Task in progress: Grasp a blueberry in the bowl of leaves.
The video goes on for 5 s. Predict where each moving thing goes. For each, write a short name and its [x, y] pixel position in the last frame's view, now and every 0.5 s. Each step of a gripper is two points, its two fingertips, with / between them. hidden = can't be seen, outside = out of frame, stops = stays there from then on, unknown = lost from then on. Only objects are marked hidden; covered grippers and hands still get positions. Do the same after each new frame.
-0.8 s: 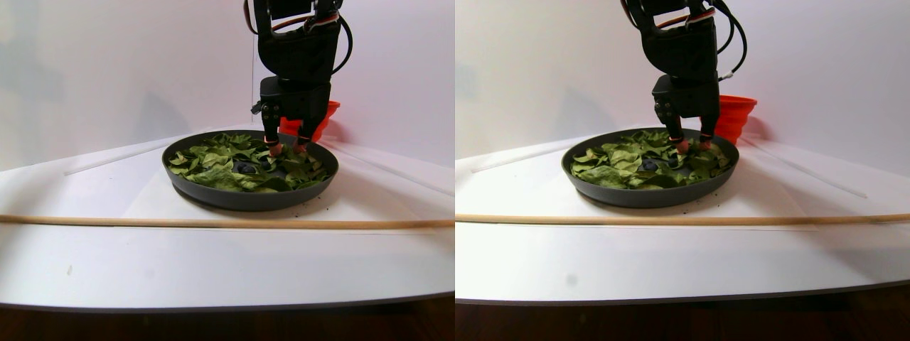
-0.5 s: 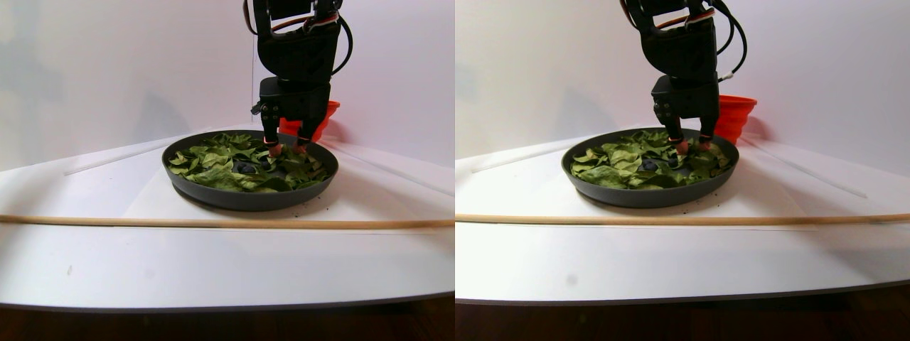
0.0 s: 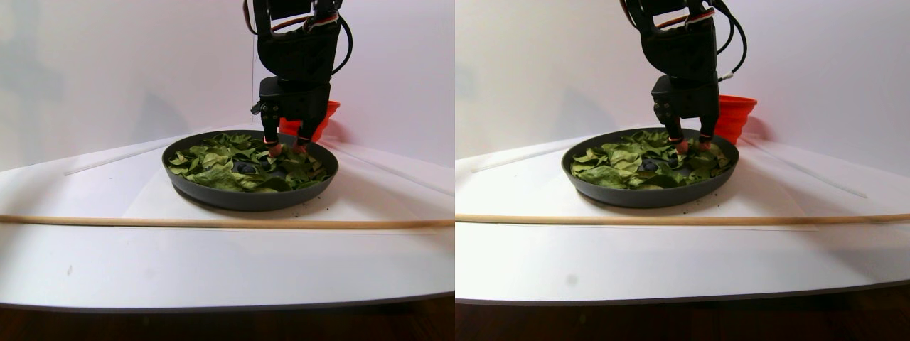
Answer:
black robot gripper: [276, 155]/[301, 153] [273, 156]/[299, 155] [267, 157]/[292, 156] [261, 158]/[286, 157] [256, 159]/[282, 158] [255, 161]/[281, 160] [255, 164]/[280, 163] [255, 166]/[279, 164] [255, 166]/[279, 165] [258, 165]/[278, 165] [260, 160]/[277, 160]

